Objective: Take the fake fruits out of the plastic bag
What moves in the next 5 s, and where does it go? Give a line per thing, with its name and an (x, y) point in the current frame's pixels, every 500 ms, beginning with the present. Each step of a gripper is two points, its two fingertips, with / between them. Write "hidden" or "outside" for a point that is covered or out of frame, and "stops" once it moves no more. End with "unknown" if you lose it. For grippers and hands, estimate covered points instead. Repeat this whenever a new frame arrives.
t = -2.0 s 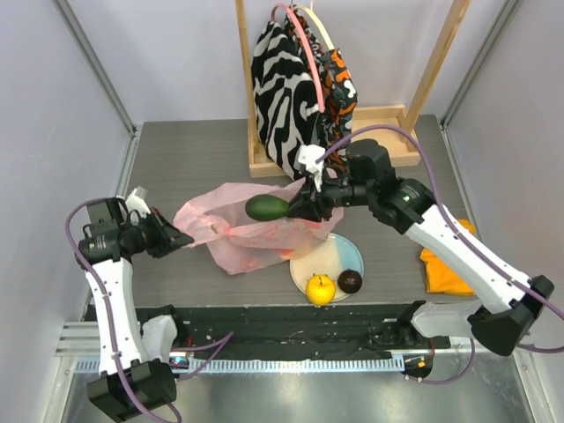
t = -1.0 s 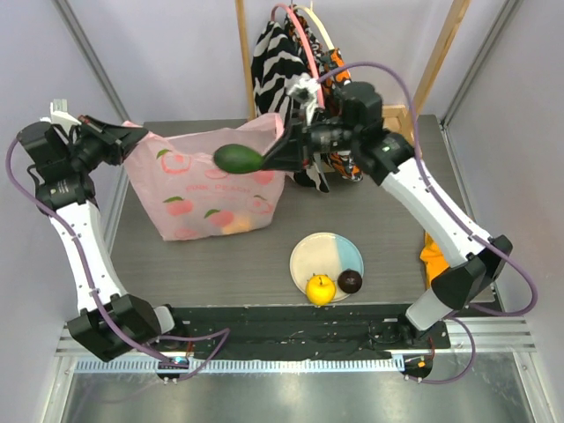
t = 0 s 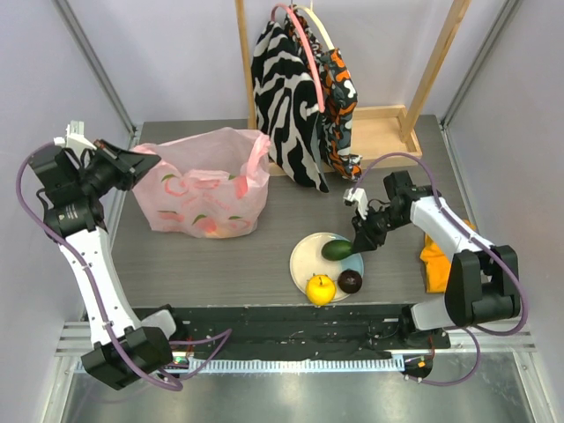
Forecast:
pink plastic bag: (205, 183) (212, 191) (215, 198) (211, 202) (218, 205) (231, 208) (229, 210) (227, 219) (225, 225) (224, 220) (220, 215)
bunch of dark red grapes: hidden hidden (188, 212) (192, 214) (194, 212) hidden hidden hidden hidden (211, 221) (208, 219)
robot's left gripper: (157, 156)/(157, 156) (172, 188)/(172, 188) (181, 222)/(181, 222) (181, 225)/(181, 225) (183, 227)/(183, 227) (192, 240)/(193, 240) (192, 239)/(192, 239) (195, 245)/(195, 245) (195, 249)/(196, 249) stops
robot's right gripper: (353, 250)/(354, 245) (348, 237)/(358, 214) (248, 199)/(256, 175) (201, 199)/(215, 183) (290, 187)/(303, 179) (276, 198)/(286, 180) (255, 204)/(257, 201) (246, 222)/(248, 220) (244, 239)/(246, 236) (238, 232)/(252, 215) (230, 221)/(248, 203)

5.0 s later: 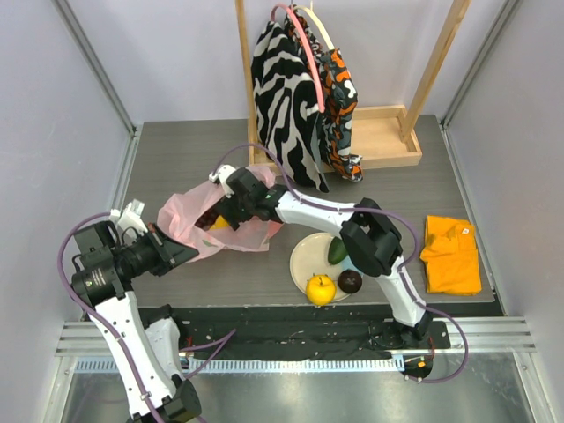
pink plastic bag: (220, 215) (220, 214) (220, 218) (217, 216) (211, 213) (217, 218) (224, 224) (229, 221) (219, 199) (217, 196) (219, 191)
yellow pear: (219, 224) (214, 220) (215, 221) (210, 221) (210, 226) (213, 215) (218, 207) (226, 195) (231, 167) (254, 202) (303, 244)
green lime: hidden (229, 204) (231, 205) hidden hidden hidden hidden hidden (237, 185) hidden (233, 185)
bunch of dark red grapes: (208, 219) hidden hidden hidden hidden hidden hidden hidden (211, 198) stops
robot's left gripper: (196, 250)/(197, 250) (197, 250)/(197, 250) (199, 252)/(199, 252) (198, 251)/(198, 251) (196, 250)/(197, 250) (197, 251)/(197, 251) (190, 236)/(190, 235) (186, 217)/(186, 217) (183, 215)/(183, 215) stops
robot's right gripper: (229, 221)/(247, 202) (240, 210)/(244, 205) (239, 219)/(246, 210) (214, 220)/(228, 206) (205, 234)/(224, 218) (212, 229)/(222, 219) (230, 225)/(236, 212) (231, 194)/(241, 185) (231, 179)/(238, 176) (267, 196)/(270, 185) (311, 251)/(313, 239)

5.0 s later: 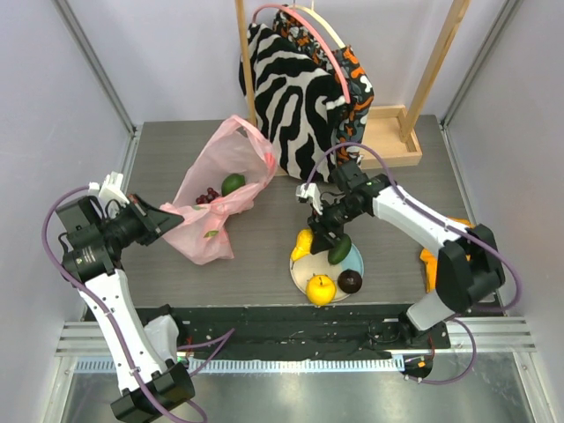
pink plastic bag: (219, 191) (221, 192) (221, 191) (219, 193) (217, 200) (224, 214) (229, 212) (231, 215) (232, 218) (235, 221) (235, 226)
yellow pear: (303, 244) (309, 246) (315, 243) stops
green lime: (233, 185) (233, 185) (232, 185) (232, 185) hidden (236, 194) hidden hidden (240, 195) (239, 198) (239, 202)
bunch of dark red grapes: (208, 199) (208, 201) (208, 201) (207, 202) (207, 205) (212, 209) (217, 208) (218, 212) (219, 216) (218, 218) (217, 223)
robot's left gripper: (181, 217)/(181, 216) (183, 221)/(183, 221) (183, 222)/(183, 221) (184, 225)/(185, 225) (189, 237)/(190, 236) (191, 244)/(191, 244) (194, 254)/(194, 253) (208, 264)/(209, 264) (213, 271)/(214, 271) stops
robot's right gripper: (311, 251)/(313, 239) (318, 250)/(319, 237) (324, 249)/(323, 228) (281, 200)/(283, 179) (217, 196)/(218, 193) (257, 234)/(258, 231) (234, 216)/(251, 201) (238, 199)/(256, 188) (230, 189)/(249, 183) (232, 196)/(249, 192) (235, 205)/(251, 201)

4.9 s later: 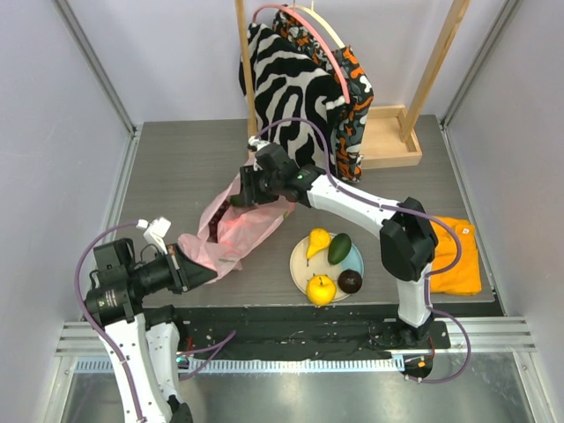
pink plastic bag: (236, 224) (233, 232) (234, 234) (230, 231) (229, 229) (236, 226) (234, 227) (224, 225) (230, 223) (233, 223) (225, 215)
green lime: (239, 200) (240, 207) hidden hidden hidden (238, 204) hidden hidden hidden (235, 216) (289, 240)
bunch of dark red grapes: (218, 220) (217, 229) (217, 233) (215, 230) (212, 230) (216, 227) (215, 226) (209, 223) (213, 225) (214, 222) (213, 213)
robot's left gripper: (216, 271)/(216, 271) (215, 267)/(216, 267) (215, 267)/(215, 267) (215, 266)/(215, 266) (215, 265)/(215, 265) (215, 266)/(215, 266) (214, 265)/(215, 265) (213, 263)/(213, 263) (213, 263)/(213, 263) (208, 253)/(209, 253) (196, 231)/(197, 231)
robot's right gripper: (239, 203)/(252, 200) (226, 207)/(252, 203) (233, 214)/(256, 211) (224, 214)/(251, 211) (228, 202)/(231, 201) (247, 210)/(251, 208) (224, 210)/(248, 201) (216, 195)/(235, 190) (231, 203)/(248, 198) (230, 220)/(242, 211) (291, 249)/(292, 227)

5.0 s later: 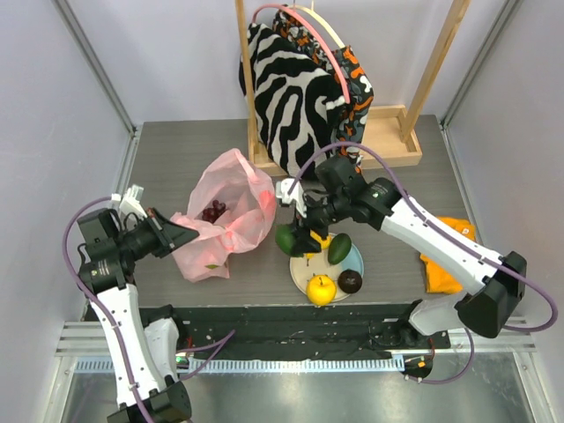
pink plastic bag: (225, 215) (224, 215) (224, 216) (225, 219) (226, 224) (226, 227) (226, 226) (226, 225) (232, 224) (239, 221) (221, 211)
green lime: (289, 240) (301, 258) (306, 262) (302, 270) stops
bunch of dark red grapes: (213, 213) (213, 213) (213, 213) (213, 215) (211, 219) (213, 225) (218, 227) (220, 225) (228, 220) (231, 224) (233, 185)
robot's left gripper: (196, 231)/(197, 231) (194, 229)/(194, 229) (194, 234)/(195, 233) (197, 240)/(197, 239) (201, 249)/(201, 249) (188, 258)/(189, 257) (185, 263)/(185, 263) (187, 263)/(187, 263) (186, 261)/(186, 261) (183, 239)/(184, 238) (160, 216)/(160, 216)
robot's right gripper: (291, 249)/(292, 228) (302, 265)/(302, 247) (309, 270)/(306, 249) (279, 239)/(278, 211) (211, 213)/(215, 205) (235, 246)/(242, 237) (212, 214)/(232, 200) (224, 220)/(226, 218) (222, 200)/(222, 200) (219, 209)/(219, 208) (224, 163)/(224, 162)

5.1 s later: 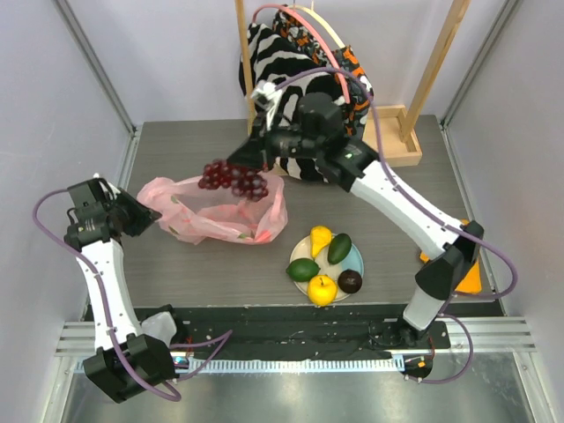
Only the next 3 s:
pink plastic bag: (219, 210) (191, 191) stops
bunch of dark red grapes: (234, 180) (314, 223) (316, 247) (320, 259) (323, 260) stops
robot's left gripper: (158, 214)/(158, 214) (139, 202)/(140, 201) (140, 207)/(141, 206) (142, 210)/(142, 209) (143, 210)/(143, 210) (145, 213)/(146, 213) (140, 224)/(160, 198)
robot's right gripper: (229, 159)/(229, 158) (300, 195)/(300, 195) (312, 231)/(312, 231) (322, 246)/(322, 245) (326, 243)/(326, 242) (319, 249)/(331, 227) (342, 192)/(374, 178)

